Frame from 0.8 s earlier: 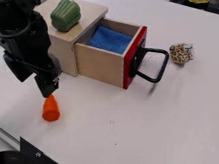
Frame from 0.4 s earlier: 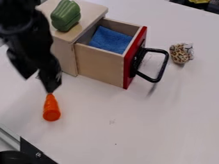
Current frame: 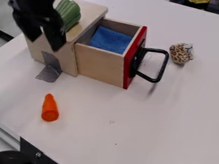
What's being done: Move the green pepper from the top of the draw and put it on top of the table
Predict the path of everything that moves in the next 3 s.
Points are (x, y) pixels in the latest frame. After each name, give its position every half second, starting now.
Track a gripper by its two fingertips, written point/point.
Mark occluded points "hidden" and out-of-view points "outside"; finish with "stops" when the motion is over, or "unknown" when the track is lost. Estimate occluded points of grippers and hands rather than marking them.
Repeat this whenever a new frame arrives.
green pepper: (66, 15) (66, 15) (66, 15) (74, 22) (81, 29) (89, 58) (97, 86)
black robot gripper: (33, 40)/(56, 50) (42, 27)/(64, 35) (50, 14)/(73, 21) (56, 25)/(77, 34) (61, 37)/(81, 48) (68, 68)/(88, 81) (75, 99)/(95, 114)

